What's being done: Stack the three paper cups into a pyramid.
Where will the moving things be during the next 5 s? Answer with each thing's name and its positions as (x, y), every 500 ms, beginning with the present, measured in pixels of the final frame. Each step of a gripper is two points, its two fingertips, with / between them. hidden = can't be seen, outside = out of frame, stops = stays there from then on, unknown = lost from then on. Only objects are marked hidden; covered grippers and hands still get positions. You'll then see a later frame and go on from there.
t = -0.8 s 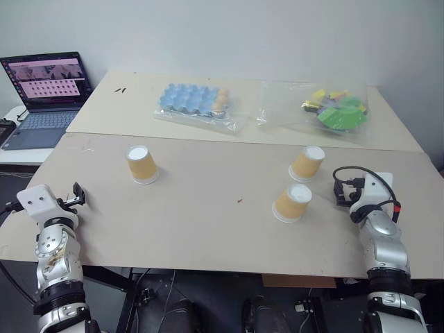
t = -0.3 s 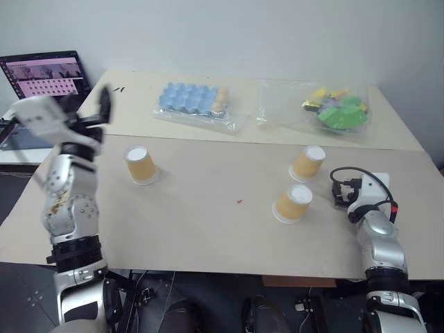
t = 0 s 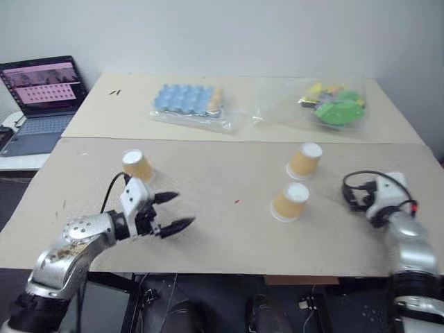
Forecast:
tan paper cup: (291, 203) (291, 203) (281, 201) (277, 202) (238, 188) (210, 184) (207, 187) stops
tan paper cup: (307, 164) (307, 164) (307, 164) (307, 164) (307, 164) (307, 164) (307, 164) (307, 164) (296, 155) (282, 145) (261, 151)
left gripper: (195, 219)/(180, 194) (195, 219)/(181, 193) (191, 214)/(176, 189) (190, 213)/(175, 188) (191, 211)/(175, 187) (191, 210)/(175, 186) (193, 211)/(176, 187) (192, 209)/(176, 185) (191, 208)/(174, 185) stops
right gripper: (344, 186)/(372, 180) (318, 218)/(332, 197) (288, 208)/(299, 185) (275, 204)/(285, 182) (236, 188)/(243, 167) (205, 184)/(211, 162) (249, 169)/(259, 144) (297, 180)/(316, 163) (292, 169)/(314, 156) (276, 150)/(299, 138) (254, 151)/(276, 139)

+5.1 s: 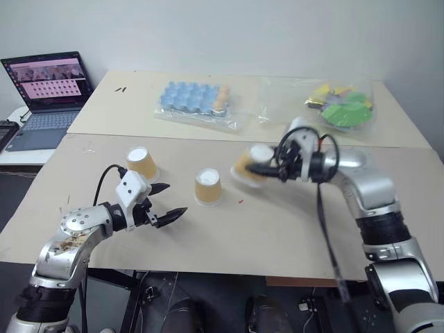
tan paper cup: (252, 165) (233, 194) stops
tan paper cup: (142, 165) (142, 165) (142, 165) (142, 165) (142, 165) (145, 165) (148, 166) (185, 116) (208, 145) (223, 159) (227, 163)
left gripper: (188, 207)/(171, 185) (187, 208)/(169, 185) (182, 207)/(163, 185) (164, 196)/(141, 180) (146, 186)/(119, 176) (154, 175)/(129, 165) (160, 164)/(136, 156) (198, 113)/(173, 99) (219, 148)/(204, 127) (234, 165)/(224, 140) (238, 174)/(230, 140)
right gripper: (245, 167)/(266, 154) (226, 199)/(236, 176) (221, 199)/(228, 172) (238, 183)/(250, 158) (255, 168)/(273, 144) (251, 181)/(267, 155) (246, 195)/(260, 167) (244, 196)/(258, 169) (246, 195)/(261, 170) (248, 195)/(264, 171) (249, 195)/(265, 171)

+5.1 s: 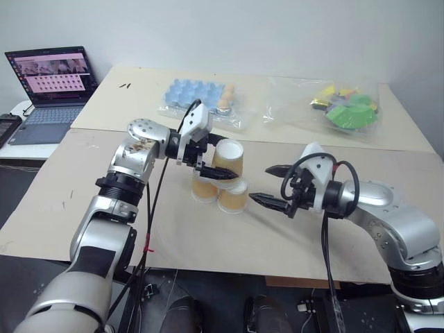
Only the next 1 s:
left gripper: (239, 176)/(231, 140) (243, 126)/(237, 96) (142, 142)/(114, 143)
right gripper: (249, 194)/(265, 171) (248, 195)/(264, 171) (282, 183)/(305, 169)

